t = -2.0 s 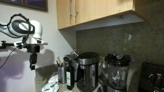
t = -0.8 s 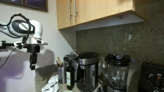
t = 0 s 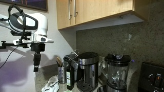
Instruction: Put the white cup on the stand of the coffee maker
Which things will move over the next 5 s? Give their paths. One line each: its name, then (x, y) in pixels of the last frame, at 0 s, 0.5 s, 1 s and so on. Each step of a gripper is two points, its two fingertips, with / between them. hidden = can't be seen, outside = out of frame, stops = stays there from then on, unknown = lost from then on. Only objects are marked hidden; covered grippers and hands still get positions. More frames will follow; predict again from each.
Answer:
gripper: (36, 72)/(36, 68) (36, 82)/(36, 75) outside outside outside outside outside outside outside outside outside

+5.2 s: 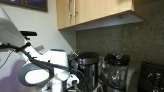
white cup with green interior: hidden hidden hidden hidden (78, 91) (79, 88) (79, 86) (78, 86) (78, 86) (79, 84) (81, 82)
gripper: outside outside outside outside outside (80, 89)/(77, 89) (79, 86)/(76, 86) (78, 87)/(75, 87) (77, 88)/(74, 87) (79, 86)/(77, 85) (81, 85)/(78, 84)

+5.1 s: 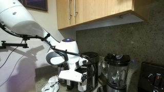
white cup with green interior: (82, 82) (82, 82) (82, 81) (83, 81) (83, 81) (83, 81) (84, 81) (85, 80) stops
gripper: (81, 85)/(78, 84) (81, 84)/(79, 83) (82, 84)/(79, 83) (81, 86)/(79, 86) (81, 86)/(79, 86) (82, 86)/(80, 86) (84, 85)/(81, 85) (86, 85)/(81, 84) (88, 86)/(78, 84) outside/(75, 91) (79, 89)/(66, 89)

